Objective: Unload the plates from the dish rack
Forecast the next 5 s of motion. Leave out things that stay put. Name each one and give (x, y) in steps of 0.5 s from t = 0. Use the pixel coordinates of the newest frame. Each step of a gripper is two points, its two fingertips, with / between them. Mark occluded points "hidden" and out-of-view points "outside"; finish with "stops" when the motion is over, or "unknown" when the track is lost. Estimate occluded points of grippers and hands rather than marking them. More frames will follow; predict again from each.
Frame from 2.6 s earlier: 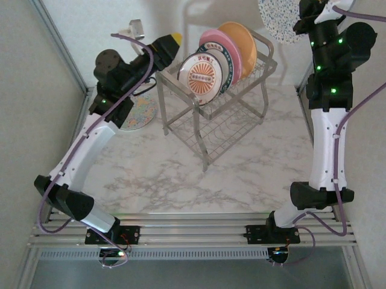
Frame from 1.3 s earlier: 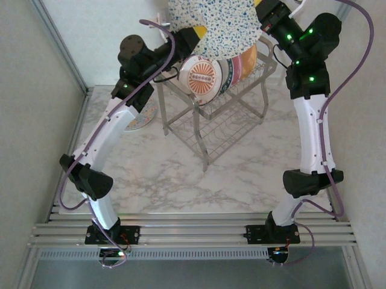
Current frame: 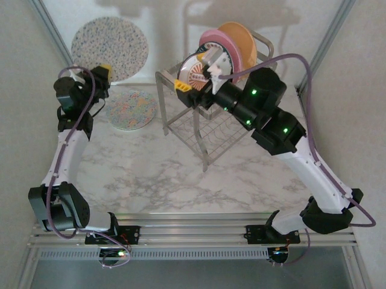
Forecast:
blue speckled plate: (110, 49) (116, 79) (122, 108) (125, 108) (128, 108) (130, 108) stops
robot's left gripper: (110, 69)/(110, 68) (115, 109)/(115, 108) (121, 119)/(121, 117) (125, 125)/(125, 124) (126, 122)/(126, 121) (127, 119)/(127, 116) (126, 121)/(128, 112) (125, 126)/(127, 116) (123, 126)/(126, 115) (122, 126)/(125, 116) (122, 129)/(125, 118)
robot's right gripper: (176, 80)/(197, 58) (177, 87)/(200, 69) (179, 87)/(203, 69) (179, 86)/(204, 69) (179, 84)/(204, 67) (179, 84)/(204, 67) (179, 84)/(204, 67) (180, 82)/(205, 66) (181, 82)/(205, 66) (182, 81)/(207, 66) (185, 79)/(210, 64)

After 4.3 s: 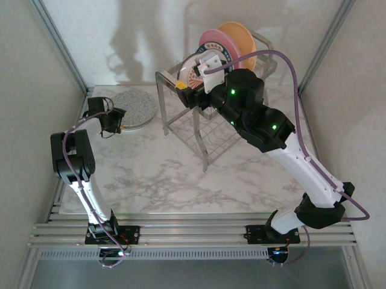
orange plate: (236, 51) (236, 51) (236, 51) (236, 51) (236, 51) (236, 51) (235, 50) (234, 48) (237, 41) (253, 24) (267, 20)
robot's left gripper: (123, 125)/(125, 115) (122, 128)/(125, 117) (120, 128)/(123, 116) (120, 97)/(124, 83) (138, 53)/(146, 43) (150, 38)/(161, 32) (151, 39)/(162, 33) (152, 39)/(163, 33) (152, 39)/(163, 33) (154, 39)/(165, 33) (177, 39)/(188, 35)
robot's right gripper: (181, 82)/(206, 66) (183, 80)/(208, 65) (202, 62)/(230, 50) (266, 28)/(296, 26) (253, 46)/(274, 42) (246, 48)/(264, 45) (243, 49)/(253, 46) (245, 45)/(249, 44) (248, 39)/(252, 38) (272, 17)/(277, 17) (295, 12)/(301, 12)

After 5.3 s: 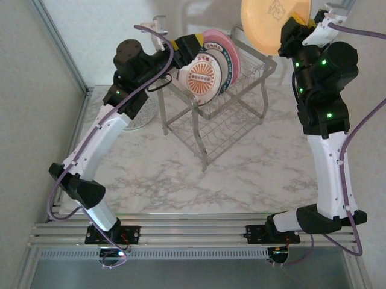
orange plate: (276, 17) (246, 24) (232, 28) (221, 23) (169, 16) (126, 64) (130, 120) (140, 153) (144, 154) stops
robot's left gripper: (192, 40)/(203, 37) (204, 41)/(215, 39) (208, 41)/(212, 39) (204, 37)/(205, 36) (157, 29)/(157, 28) (110, 83)/(110, 81) (122, 153)/(122, 152) (131, 169)/(132, 168) (133, 169)/(134, 167) (133, 168)/(135, 164) (130, 171)/(135, 159)
robot's right gripper: (293, 16)/(298, 16) (259, 23)/(262, 24) (248, 30)/(251, 30) (237, 31)/(249, 33) (227, 53)/(246, 44) (199, 89)/(218, 67) (197, 107)/(212, 81) (197, 113)/(212, 87) (195, 114)/(210, 89) (195, 114)/(210, 89) (213, 77)/(239, 59)

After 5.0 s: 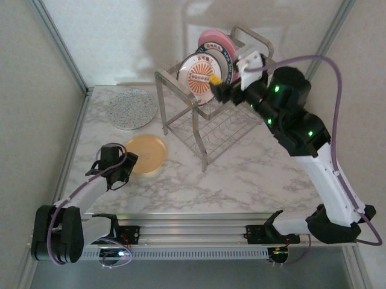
pink plate: (220, 58) (220, 58) (220, 58) (220, 58) (220, 57) (221, 55) hidden hidden hidden hidden (238, 33)
robot's left gripper: (129, 171)/(135, 159) (115, 146)/(121, 130) (109, 104)/(114, 89) (111, 84)/(116, 70) (115, 82)/(120, 69) (116, 80)/(121, 67) (116, 79)/(121, 67) (118, 79)/(123, 67) (118, 78)/(122, 66) stops
robot's right gripper: (213, 75)/(240, 58) (235, 37)/(261, 30) (225, 38)/(245, 29) (222, 38)/(238, 28) (220, 38)/(233, 29) (222, 34)/(231, 27) (217, 30)/(219, 27) (214, 29)/(216, 27) (216, 22)/(217, 20) (221, 16)/(223, 14) (237, 5)/(239, 3)

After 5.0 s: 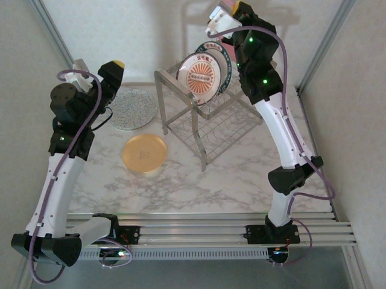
pink plate: (238, 33) (251, 28) (260, 28) (246, 43) (237, 51) (205, 45) (170, 76) (145, 135) (141, 148) stops
robot's left gripper: (118, 76)/(122, 64) (148, 63)/(154, 53) (200, 62)/(212, 56) (209, 62)/(221, 57) (215, 61)/(216, 61) (192, 59)/(193, 58) (125, 76)/(126, 75) (124, 151)/(125, 150) (127, 168)/(128, 167) (127, 169)/(127, 167) (128, 164)/(129, 163)
robot's right gripper: (237, 5)/(239, 3) outside outside (273, 19)/(277, 18) (265, 25)/(268, 24) (240, 35)/(263, 26) (222, 49)/(243, 36) (198, 88)/(215, 74) (187, 112)/(201, 96) stops

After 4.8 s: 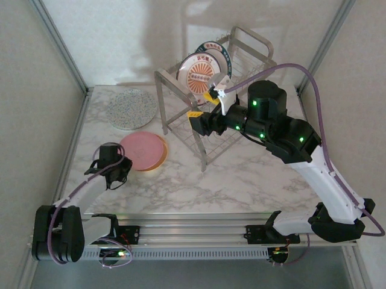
robot's left gripper: (128, 166)/(128, 165) (128, 160)/(129, 159) (130, 163)/(131, 163) (129, 164)/(133, 158) (123, 164)/(131, 152) (111, 121)/(118, 108) (132, 77)/(139, 67) (141, 55)/(150, 49) (152, 54)/(162, 50) (154, 54)/(165, 51) (155, 55)/(166, 52)
robot's right gripper: (188, 114)/(204, 97) (189, 113)/(204, 96) (188, 113)/(204, 96) (187, 114)/(203, 96) (191, 109)/(208, 92) (230, 63)/(255, 55) (233, 57)/(250, 57) (231, 61)/(243, 61) (226, 62)/(234, 62) (222, 64)/(229, 63) (222, 65)/(224, 64)

